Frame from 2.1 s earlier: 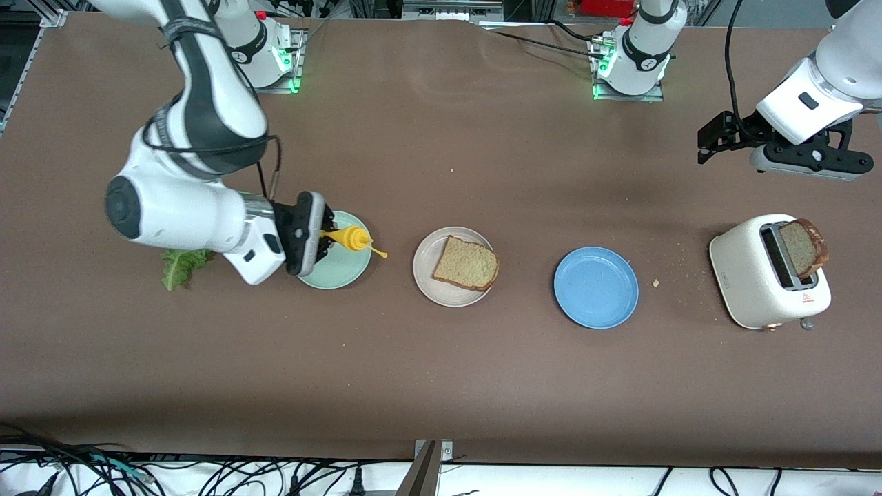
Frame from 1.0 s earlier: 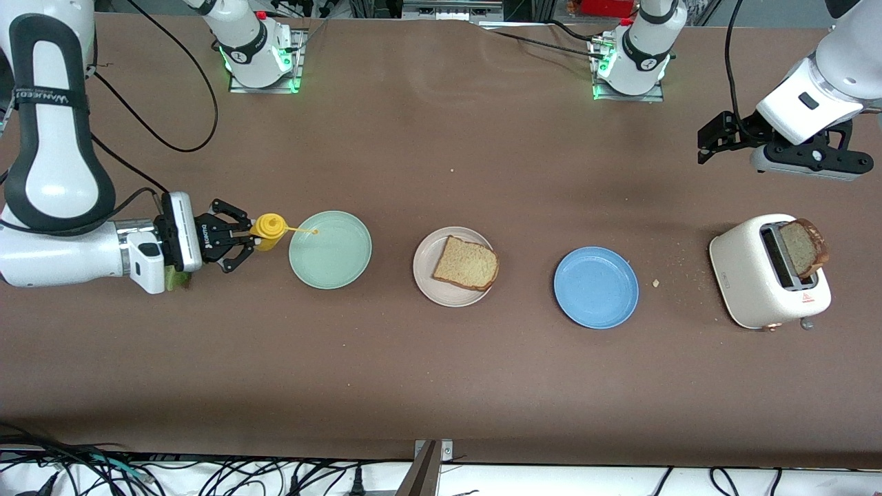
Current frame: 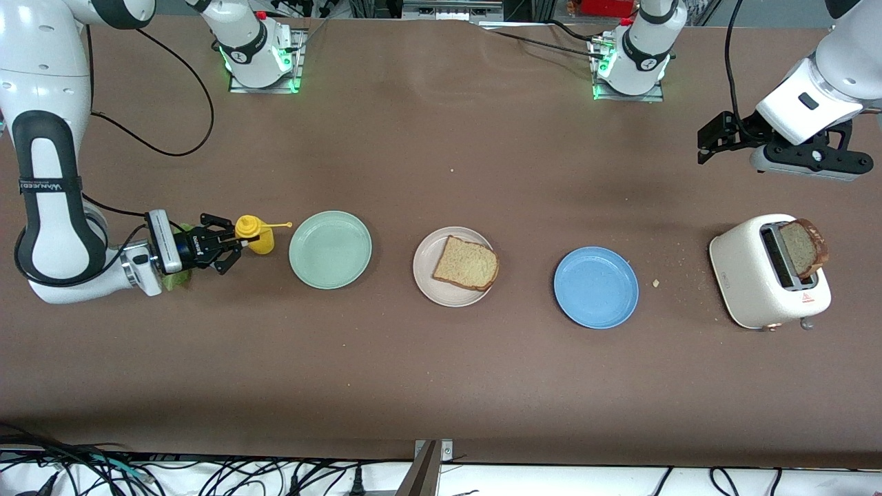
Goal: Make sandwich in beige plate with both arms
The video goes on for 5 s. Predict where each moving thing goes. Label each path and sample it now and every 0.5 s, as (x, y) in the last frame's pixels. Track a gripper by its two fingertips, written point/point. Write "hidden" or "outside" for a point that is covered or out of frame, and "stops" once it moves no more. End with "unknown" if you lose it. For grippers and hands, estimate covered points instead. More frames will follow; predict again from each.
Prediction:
robot's right gripper: (259, 235)/(257, 229) (262, 234)/(260, 229) (263, 235)/(261, 229) (264, 234)/(262, 229) (265, 237)/(261, 226) (259, 246)/(250, 218) (228, 249)/(215, 214) (193, 245)/(181, 207) (157, 256)/(155, 218) (132, 263)/(140, 229) (116, 264)/(134, 236)

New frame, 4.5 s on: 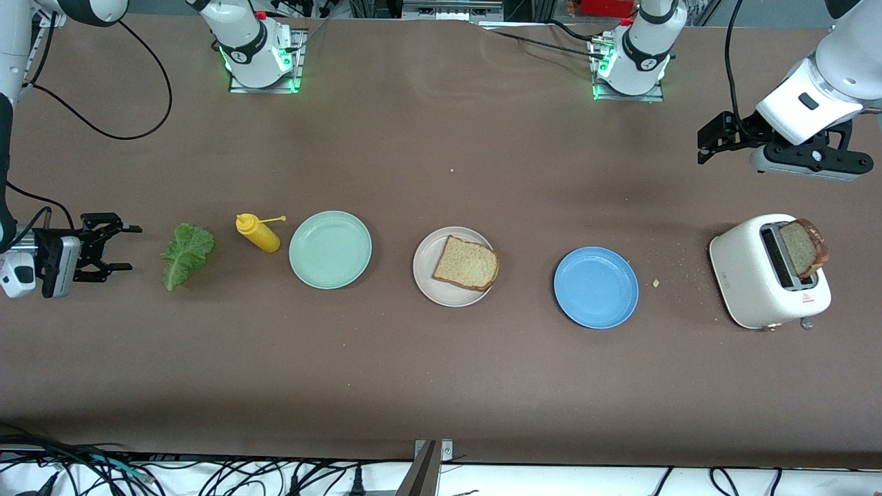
green lettuce leaf: (186, 255) (186, 255) (186, 255) (186, 255) (186, 255) (186, 255) (186, 255) (187, 256) (184, 259) (179, 260) (168, 259)
robot's right gripper: (131, 264)/(140, 230) (116, 264)/(134, 236) (123, 260)/(146, 242) (120, 262)/(150, 254) (124, 262)/(157, 264) (154, 258)/(186, 264) (166, 252)/(197, 258) (174, 251)/(204, 257) (183, 254)/(201, 257) (189, 256)/(193, 257) (180, 256)/(183, 256)

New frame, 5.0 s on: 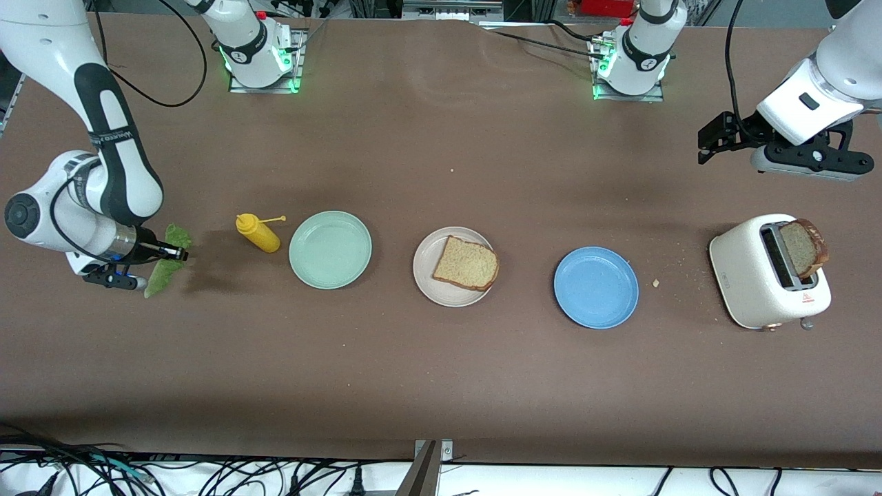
green lettuce leaf: (168, 259) (160, 254) (156, 248) (167, 244) (207, 241) (279, 239) (327, 247) (375, 255) (415, 261) (426, 260) (437, 258)
robot's right gripper: (180, 256)/(183, 256) (170, 249)/(173, 249) (169, 245)/(172, 245) (179, 240)/(183, 240) (219, 236)/(223, 235) (285, 230)/(289, 228) (347, 240)/(351, 238) (398, 249)/(401, 247) (421, 255)/(426, 252) (436, 255)/(443, 252) (447, 250)/(457, 245)

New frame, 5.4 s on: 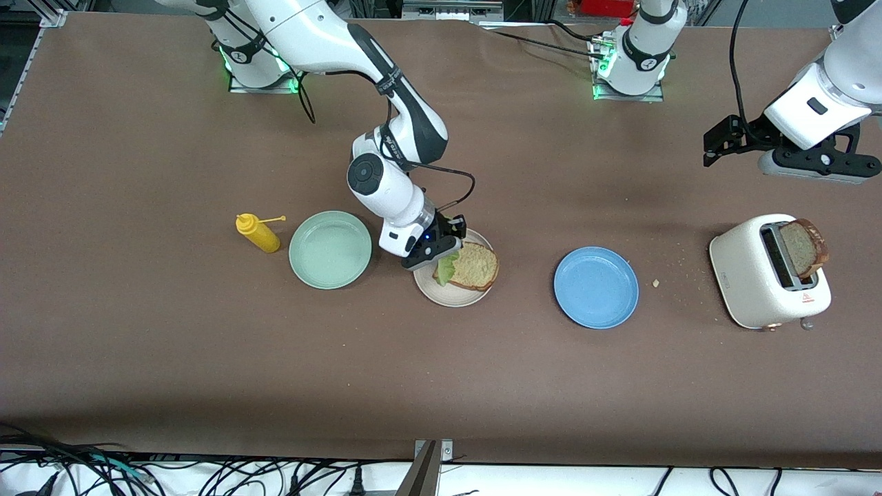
robot's right gripper: (447, 251)/(459, 245) (441, 252)/(467, 240) (440, 255)/(469, 241) (436, 259)/(469, 243) (425, 258)/(458, 244) (393, 254)/(426, 242) (371, 244)/(405, 234) (326, 227)/(360, 217) (283, 219)/(319, 210) (231, 222)/(270, 215) (193, 220)/(235, 214)

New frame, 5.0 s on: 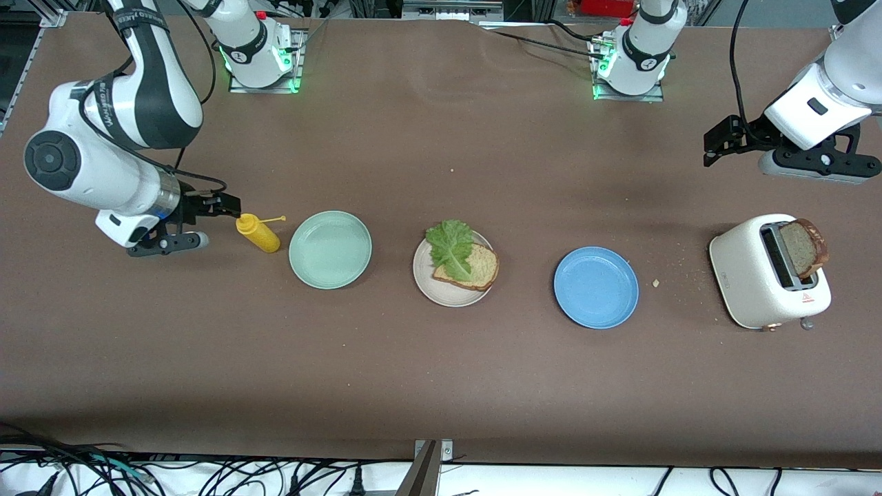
slice of toast: (802, 248) (802, 248) (801, 248) (801, 248) (802, 248) (810, 247) (822, 231) (697, 219) (572, 207) (524, 218) (484, 233)
robot's left gripper: (708, 161)/(762, 168) (710, 168)/(764, 174) (760, 210)/(813, 209) (812, 250)/(859, 245) (799, 249)/(823, 246) (813, 244)/(818, 243) (842, 219)/(846, 219) (726, 215)/(730, 216) (579, 200)/(582, 202) (504, 211)/(506, 212) (470, 231)/(471, 232)
robot's right gripper: (193, 220)/(234, 214) (162, 208)/(208, 206) (116, 203)/(165, 205) (71, 189)/(126, 190) (57, 188)/(113, 189) (56, 193)/(113, 194) (61, 193)/(117, 196) (67, 193)/(122, 195) (69, 186)/(124, 189) stops

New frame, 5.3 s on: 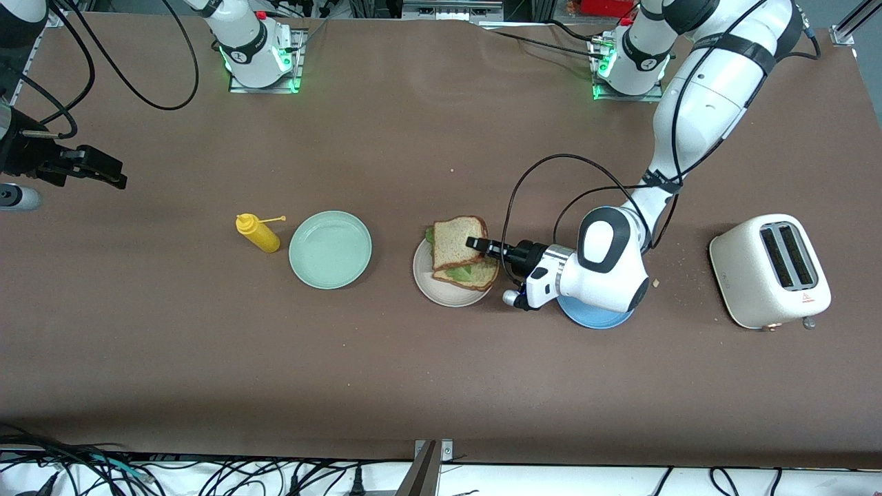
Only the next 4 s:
robot's left gripper: (468, 240)/(470, 241) (464, 246)/(473, 249) (480, 256)/(502, 268) (511, 267)/(537, 283) (585, 274)/(619, 294) (643, 253)/(690, 266) (691, 199)/(748, 209) (702, 174)/(759, 184) (690, 177)/(743, 187)

